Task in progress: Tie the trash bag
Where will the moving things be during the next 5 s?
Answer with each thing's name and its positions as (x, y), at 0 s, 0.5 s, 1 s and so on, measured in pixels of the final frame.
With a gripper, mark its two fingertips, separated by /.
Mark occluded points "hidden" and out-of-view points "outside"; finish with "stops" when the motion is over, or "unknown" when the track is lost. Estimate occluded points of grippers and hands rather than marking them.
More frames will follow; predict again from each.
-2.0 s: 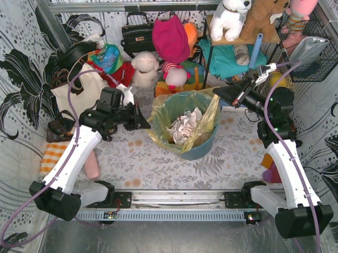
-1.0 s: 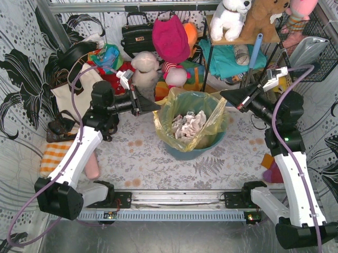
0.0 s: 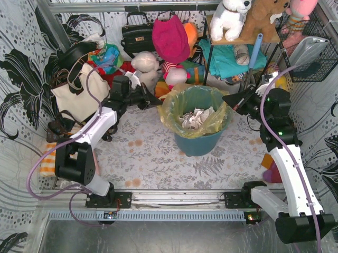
yellow trash bag: (194, 111) (199, 104) (198, 101) (194, 103) (188, 104) (186, 100) (187, 95) (190, 94) (194, 97) (198, 94) (201, 92)
teal bin: (199, 121) (200, 117) (198, 114) (197, 114) (194, 116) (191, 115) (189, 116) (191, 121) (192, 120) (198, 119) (201, 119)
robot's left gripper: (162, 102)/(162, 102) (177, 93)/(177, 93) (179, 74)/(179, 74) (176, 73)/(176, 73) (157, 79)/(157, 79) (156, 83)/(156, 83) (156, 53)/(156, 53) (165, 42)/(165, 43) (181, 43)/(180, 50) (179, 50)/(180, 57) (178, 34)/(180, 41)
robot's right gripper: (224, 97)/(224, 97) (221, 91)/(221, 91) (216, 84)/(216, 84) (214, 88)/(214, 88) (216, 92)/(216, 92) (215, 85)/(215, 85) (225, 53)/(225, 53) (226, 50)/(226, 50) (225, 48)/(227, 46) (225, 49)/(228, 46) (228, 44)/(232, 41)

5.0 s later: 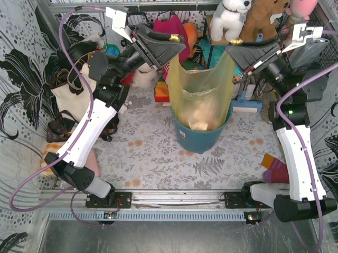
yellow trash bag: (201, 92) (202, 97) (204, 96) (204, 96) (204, 96) (206, 96) (201, 102) (189, 111) (176, 118) (170, 119) (170, 119)
teal bin: (201, 119) (201, 119) (201, 119) (201, 119) (201, 119) (203, 119) (199, 124) (187, 132) (175, 139) (172, 138) (172, 138)
robot's left gripper: (178, 35)/(180, 42) (183, 51)/(186, 54) (164, 52)/(172, 56) (158, 85)/(166, 84) (163, 103)/(169, 102) (167, 107)/(174, 106) (164, 105)/(171, 104) (154, 109)/(161, 107) (138, 109)/(148, 108) (119, 101)/(131, 99) (102, 82)/(117, 86)
robot's right gripper: (228, 46)/(232, 42) (222, 60)/(227, 59) (237, 60)/(249, 61) (247, 90)/(258, 94) (233, 109)/(239, 111) (228, 109)/(231, 110) (228, 111)/(228, 111) (215, 124)/(215, 124) (202, 129)/(203, 129) (202, 120)/(210, 123) (208, 88)/(222, 87)

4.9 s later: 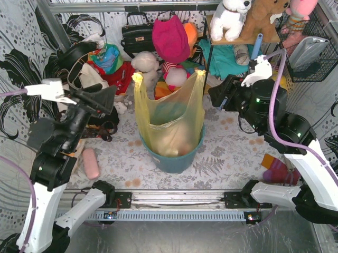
robot's left gripper: (102, 84)/(117, 85) (132, 72)/(142, 85) (182, 73)/(185, 90) (193, 80)/(202, 93) (187, 77)/(197, 88) (185, 74)/(199, 93) (188, 67)/(202, 82) (196, 70)/(202, 77) (199, 74)/(200, 75) (199, 74)/(200, 75) (193, 70)/(201, 80)
robot's right gripper: (210, 89)/(224, 90) (195, 79)/(208, 73) (199, 75)/(205, 72) (200, 74)/(206, 71) (201, 72)/(201, 72) (198, 72)/(198, 72) (196, 76)/(196, 76) (198, 78)/(198, 78) (197, 79)/(199, 77) (194, 76)/(196, 74) (195, 74)/(195, 74)

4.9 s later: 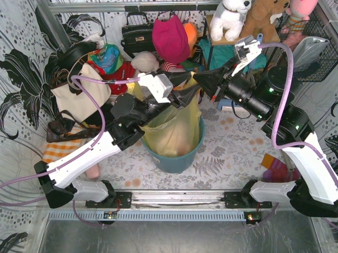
yellow trash bag: (168, 118) (168, 117) (167, 122) (167, 127) stops
robot's left gripper: (193, 70)/(202, 81) (195, 73)/(198, 76) (198, 79)/(198, 79) (193, 100)/(193, 100) (190, 112)/(190, 112) (190, 114)/(190, 114) (190, 113)/(190, 113) stops
robot's right gripper: (195, 74)/(195, 74) (196, 74)/(196, 74) (198, 74)/(202, 71) (187, 75)/(191, 71) (161, 86)/(166, 75) (142, 91)/(144, 81) (138, 92)/(139, 83) (133, 90)/(134, 85) (135, 92)/(137, 86) (137, 92)/(138, 87) (139, 84)/(139, 84)

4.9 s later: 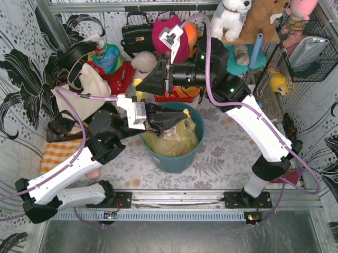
robot's left gripper: (190, 112)/(190, 112) (186, 97)/(186, 97) (180, 98)/(180, 98) (178, 91)/(178, 91) (171, 82)/(171, 82) (172, 82)/(172, 82) (172, 83)/(172, 83) (175, 84)/(175, 84) stops
robot's right gripper: (138, 86)/(138, 86) (158, 78)/(158, 78) (170, 80)/(170, 80) (175, 82)/(175, 82) (179, 94)/(179, 94) (171, 105)/(171, 105) (171, 111)/(171, 111) (167, 114)/(167, 114) (165, 118)/(165, 118) (161, 124)/(161, 124) (155, 125)/(155, 125)

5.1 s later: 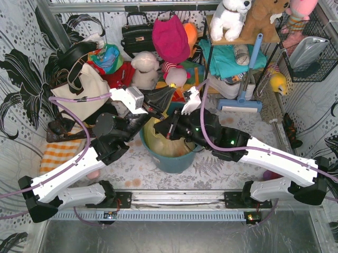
robot's left gripper: (175, 85)/(175, 85) (170, 86)/(177, 94) (148, 80)/(160, 87) (147, 83)/(155, 87) (154, 100)/(160, 104) (156, 107)/(159, 109) (159, 112)/(159, 112) (158, 118)/(158, 118) (158, 122)/(158, 122) stops
robot's right gripper: (155, 125)/(155, 125) (161, 118)/(161, 118) (162, 117)/(162, 117) (161, 118)/(161, 118) (161, 118)/(161, 118) (161, 118)/(161, 118) (159, 120)/(159, 120) (160, 119)/(160, 119) (160, 115)/(160, 115) (155, 118)/(155, 118) (153, 116)/(153, 116)

